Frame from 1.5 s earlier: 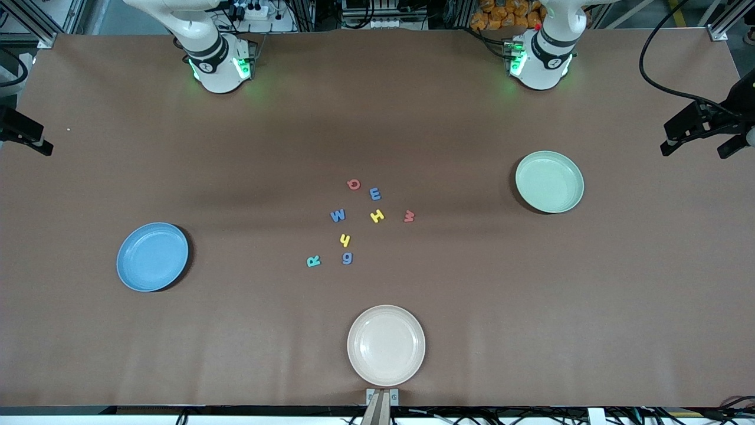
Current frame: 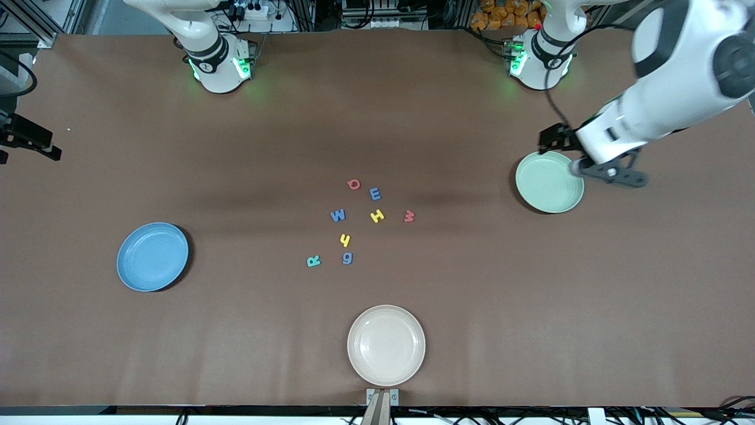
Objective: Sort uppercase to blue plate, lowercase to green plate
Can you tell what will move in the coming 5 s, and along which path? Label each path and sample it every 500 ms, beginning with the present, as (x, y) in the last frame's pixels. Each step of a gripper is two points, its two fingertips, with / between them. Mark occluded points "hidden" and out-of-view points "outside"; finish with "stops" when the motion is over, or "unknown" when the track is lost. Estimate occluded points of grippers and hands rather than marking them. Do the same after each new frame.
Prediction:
robot's left gripper: (541, 152)/(579, 161) (468, 175)/(502, 179) (420, 194)/(452, 189) (390, 209)/(420, 203) (398, 217)/(428, 214) (393, 214)/(423, 212) (395, 212)/(421, 211) (398, 212)/(420, 212) stops
robot's right gripper: (11, 160)/(59, 157) (39, 170)/(85, 166) (97, 192)/(138, 186) (130, 213)/(169, 209) (129, 225)/(165, 224) (129, 225)/(164, 226) (136, 238)/(169, 241) stops

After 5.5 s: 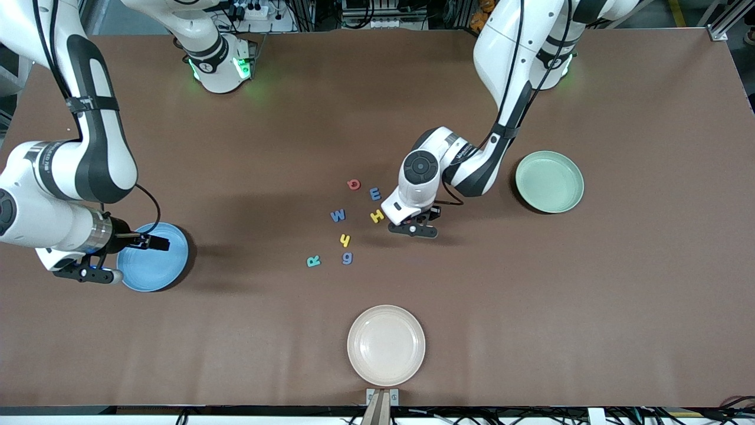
robot's left gripper: (406, 218)/(420, 219) (406, 218)/(418, 219) (407, 217)/(416, 218) (409, 216)/(417, 216) (431, 215)/(440, 216) (489, 226)/(499, 228) (541, 203)/(550, 206) (542, 182)/(551, 185) (536, 173)/(549, 177) (532, 176)/(561, 184) (529, 189)/(560, 196)
robot's right gripper: (133, 242)/(166, 246) (132, 242)/(166, 247) (132, 242)/(166, 247) (132, 242)/(166, 247) (135, 242)/(168, 247) (161, 242)/(195, 246) (215, 236)/(250, 237) (265, 239)/(298, 235) (289, 239)/(321, 233) (313, 232)/(343, 225) (323, 219)/(351, 211)

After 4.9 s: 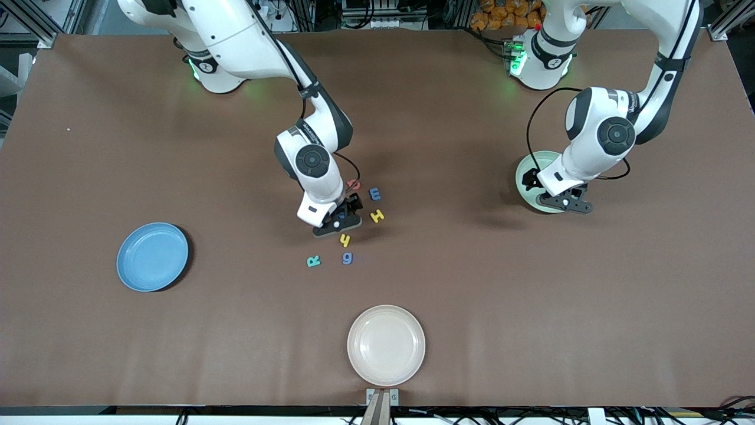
robot's left gripper: (529, 189)/(559, 195) (531, 190)/(562, 196) (533, 187)/(564, 194) (533, 187)/(564, 193) (533, 186)/(564, 193) (533, 188)/(565, 194) (526, 191)/(558, 195) (499, 192)/(531, 194) (443, 193)/(473, 192) (405, 206)/(436, 202) (379, 202)/(409, 198)
robot's right gripper: (324, 222)/(352, 214) (324, 219)/(351, 211) (324, 219)/(352, 210) (330, 219)/(347, 213) (330, 218)/(342, 214) (273, 232)/(287, 230) (190, 252)/(205, 251) (137, 253)/(152, 251) (121, 255)/(149, 252) (117, 258)/(152, 254) (111, 266)/(147, 263)

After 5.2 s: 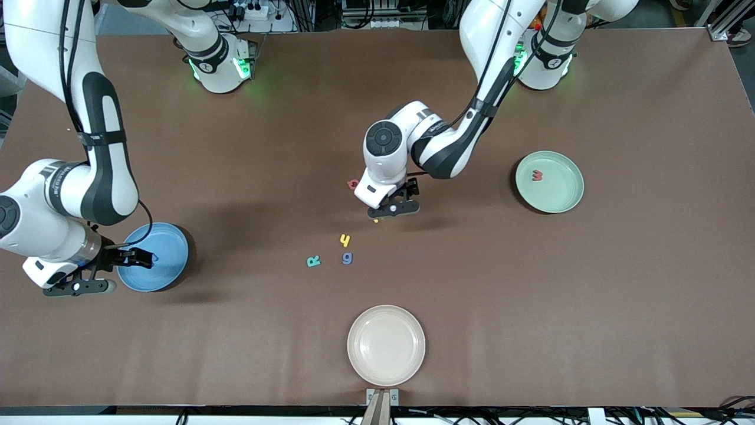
robot's left gripper: (375, 202)/(405, 197) (370, 209)/(398, 201) (367, 205)/(392, 195) (367, 200)/(388, 191) (369, 198)/(388, 190) (370, 197)/(385, 190) (372, 196)/(381, 191) (372, 196)/(381, 191) (372, 196)/(380, 192) (375, 194)/(382, 190) (392, 192)/(400, 189)
robot's right gripper: (113, 268)/(148, 265) (109, 267)/(144, 265) (114, 268)/(149, 266) (132, 272)/(166, 269) (134, 273)/(168, 269) (134, 273)/(168, 270) (134, 273)/(168, 270) (138, 273)/(172, 270) (149, 275)/(183, 273) stops

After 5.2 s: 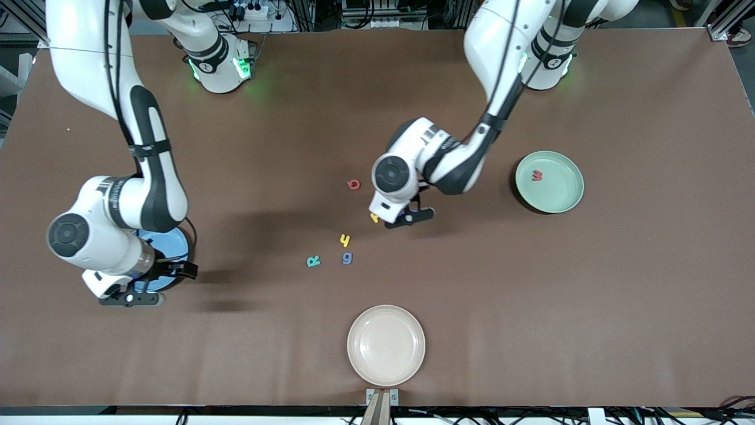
robot's left gripper: (402, 194)/(410, 192) (461, 209)/(470, 208) (509, 212)/(519, 211) (537, 197)/(547, 197) (554, 184)/(563, 184) (549, 178)/(567, 179) (546, 184)/(576, 185) (527, 201)/(557, 200) (500, 214)/(529, 210) (489, 232)/(516, 224) (481, 247)/(508, 238)
robot's right gripper: (159, 276)/(193, 276) (214, 277)/(247, 277) (293, 258)/(325, 251) (343, 244)/(373, 237) (360, 234)/(389, 223) (367, 227)/(394, 214) (364, 219)/(390, 205) stops

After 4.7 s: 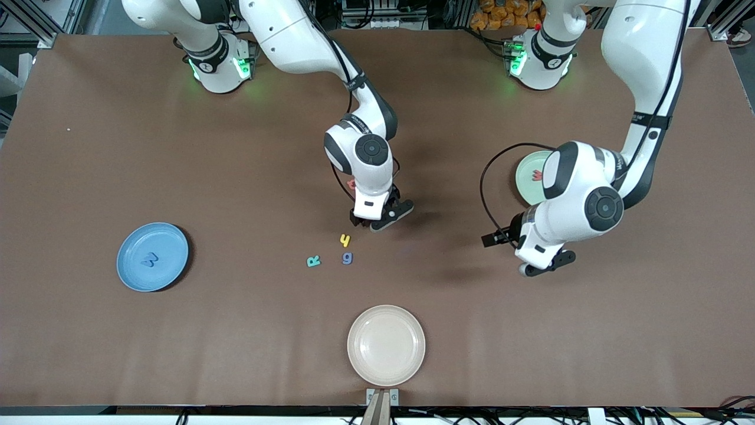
robot's left gripper: (486, 241)/(513, 232) (481, 247)/(508, 238) (480, 251)/(508, 240) (469, 250)/(497, 240) (458, 253)/(486, 242) (424, 235)/(452, 226) (374, 225)/(403, 221) (355, 225)/(383, 226) (329, 229)/(360, 238) (330, 237)/(354, 247) (333, 237)/(352, 245)
robot's right gripper: (363, 223)/(388, 208) (363, 223)/(387, 208) (374, 221)/(383, 215) (365, 224)/(375, 219) (302, 262)/(314, 260) (204, 281)/(216, 281) (126, 271)/(138, 272) (126, 262)/(151, 264) (119, 262)/(152, 265) (100, 263)/(132, 266) (83, 266)/(117, 269)

